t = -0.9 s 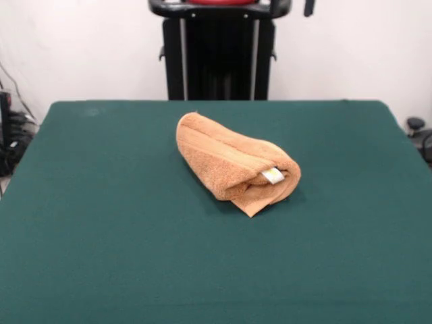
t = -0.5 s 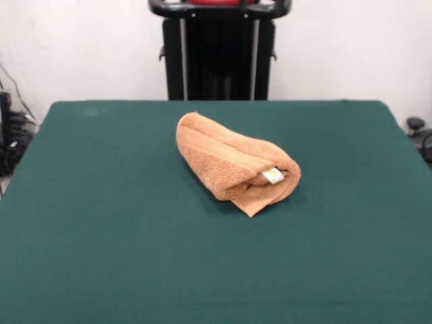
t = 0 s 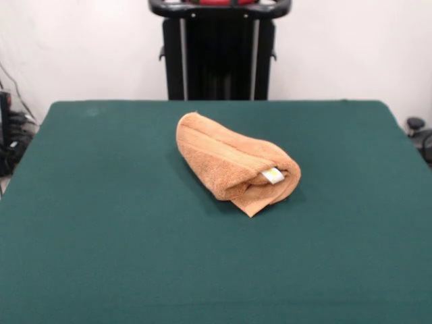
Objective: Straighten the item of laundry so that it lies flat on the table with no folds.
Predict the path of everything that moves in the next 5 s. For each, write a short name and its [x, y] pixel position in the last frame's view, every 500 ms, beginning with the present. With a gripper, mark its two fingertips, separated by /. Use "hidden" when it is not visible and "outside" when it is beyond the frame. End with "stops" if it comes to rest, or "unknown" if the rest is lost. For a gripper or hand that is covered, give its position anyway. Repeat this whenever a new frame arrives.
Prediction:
gripper: [231, 2]/outside [203, 9]/[175, 8] [212, 15]/[183, 16] [212, 13]/[184, 16] [226, 12]/[198, 15] [229, 15]/[201, 19] [242, 21]/[215, 25] [253, 24]/[230, 28] [277, 36]/[258, 41] [290, 47]/[277, 57] [309, 34]/[300, 45]

